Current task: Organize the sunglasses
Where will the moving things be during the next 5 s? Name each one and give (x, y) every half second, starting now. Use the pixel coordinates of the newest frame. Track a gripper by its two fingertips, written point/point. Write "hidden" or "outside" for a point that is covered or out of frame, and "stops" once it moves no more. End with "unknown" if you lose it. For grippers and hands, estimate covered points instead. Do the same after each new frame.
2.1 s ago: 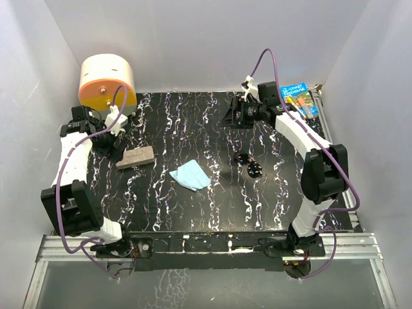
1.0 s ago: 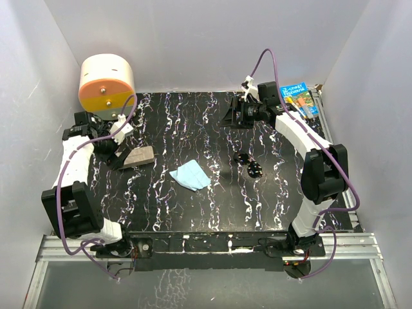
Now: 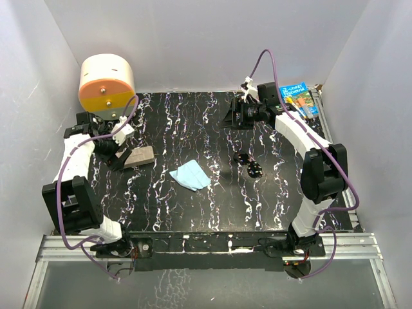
brown glasses case with green lining: (135, 158) (135, 158) (135, 158) (135, 158) (135, 158) (135, 158) (135, 158) (136, 158) (136, 158) (140, 155) (152, 145)
robot's left gripper: (111, 153)/(124, 168) (113, 156)/(124, 170) (116, 149)/(125, 165) (120, 146)/(125, 162) (125, 149)/(128, 164) (127, 148)/(131, 164) (128, 150)/(131, 165) (129, 153)/(132, 164) (131, 155)/(133, 165) (130, 156)/(135, 164) (145, 148)/(151, 153)

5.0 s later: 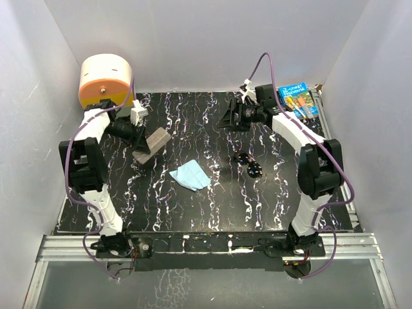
brown glasses case with green lining: (152, 145) (167, 124) (167, 110) (168, 111) (168, 113) (169, 113) (170, 114) (170, 113) (170, 112) (170, 109) (168, 106)
robot's left gripper: (146, 148)/(151, 152) (162, 130)/(164, 133) (166, 121)/(166, 121) (166, 121)/(165, 122) (167, 123)/(166, 124) (168, 125)/(168, 125) (169, 124)/(168, 125) (169, 124)/(168, 124) (169, 124)/(168, 124) (169, 121)/(168, 120) (170, 120)/(167, 116)
robot's right gripper: (218, 126)/(227, 128) (199, 121)/(208, 119) (190, 123)/(198, 116) (182, 123)/(187, 117) (180, 119)/(181, 113) (177, 120)/(177, 113) (173, 120)/(173, 114) (170, 121)/(170, 115) (171, 119)/(170, 115) (175, 113)/(170, 113) (176, 106)/(170, 113)

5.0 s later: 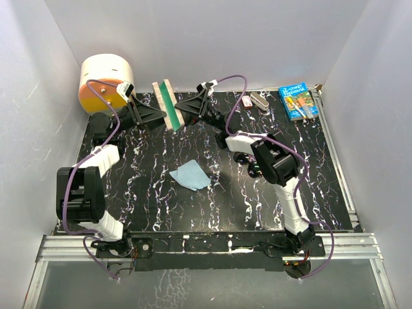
brown glasses case with green lining: (168, 106) (168, 103) (170, 101) (168, 106) (164, 106) (156, 66) (153, 70) (150, 78) (150, 96) (158, 128) (162, 135)
robot's left gripper: (170, 120)/(167, 116) (169, 120)/(166, 116) (169, 117)/(166, 117) (164, 119)/(162, 118) (159, 115)/(156, 109) (152, 79)/(151, 80) (155, 64)/(153, 73) (150, 60)/(154, 67) (144, 109)/(153, 107) (159, 138)/(166, 136) (159, 146)/(167, 144)
robot's right gripper: (176, 106)/(170, 113) (180, 103)/(172, 112) (179, 122)/(179, 122) (227, 104)/(227, 104) (220, 113)/(220, 113) (220, 113)/(220, 113) (220, 113)/(220, 113) (223, 114)/(223, 115) (225, 116)/(225, 116) (225, 120)/(225, 121) (223, 125)/(223, 126)

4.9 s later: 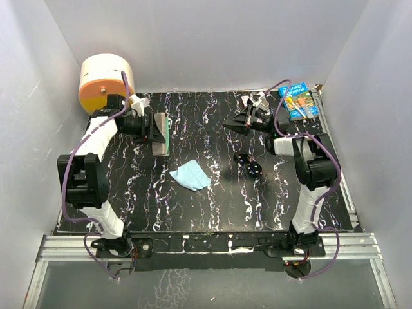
brown glasses case with green lining: (161, 135) (165, 136) (168, 138) (170, 140) (168, 141) (170, 142) (173, 140) (174, 136) (174, 131) (178, 127) (179, 127)
robot's left gripper: (157, 143)/(166, 142) (164, 148)/(170, 145) (166, 146)/(170, 143) (165, 146)/(170, 142) (161, 147)/(169, 143) (162, 144)/(168, 144) (169, 140)/(170, 141) (171, 131)/(172, 132) (170, 126)/(171, 128) (174, 118)/(176, 123) (171, 108)/(179, 124)
robot's right gripper: (224, 123)/(224, 124) (217, 130)/(217, 130) (202, 138)/(202, 138) (198, 136)/(198, 136) (190, 140)/(191, 140) (191, 143)/(191, 143) (191, 143)/(191, 143) (194, 145)/(194, 146) (201, 145)/(202, 145) (202, 147)/(203, 147) (204, 150)/(204, 150)

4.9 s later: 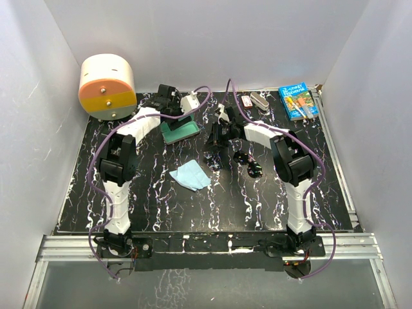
light blue cleaning cloth: (191, 176) (191, 176) (191, 176) (191, 176) (191, 176) (190, 175) (189, 172) (185, 169) (180, 168) stops
robot's left gripper: (172, 110)/(179, 124) (158, 94)/(174, 109) (132, 117)/(153, 125) (126, 123)/(147, 128) (126, 123)/(147, 128) (126, 123)/(147, 128) (126, 123)/(147, 128) (125, 123)/(146, 127) (122, 124)/(143, 128) (122, 129)/(143, 132) (139, 151)/(156, 152)
robot's right gripper: (203, 149)/(204, 149) (201, 157)/(205, 157) (191, 155)/(196, 154) (192, 160)/(197, 158) (190, 162)/(194, 160) (192, 160)/(192, 160) (188, 158)/(188, 158) (178, 153)/(179, 152) (166, 162)/(167, 161) (171, 159)/(179, 154) (196, 137)/(204, 135)

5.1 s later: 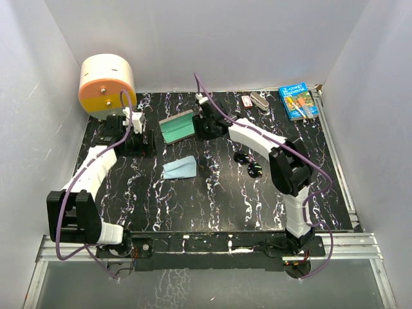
robot's left gripper: (141, 153)/(158, 154) (151, 159)/(167, 161) (148, 155)/(164, 156) (147, 152)/(163, 154) (147, 151)/(163, 153) (154, 157)/(169, 159) (157, 161)/(170, 162) (161, 157)/(172, 159) (165, 157)/(173, 158) (173, 158)/(173, 158) (173, 160)/(173, 160)
robot's right gripper: (196, 139)/(204, 137) (190, 151)/(197, 149) (189, 159)/(196, 156) (185, 158)/(191, 156) (189, 155)/(189, 155) stops

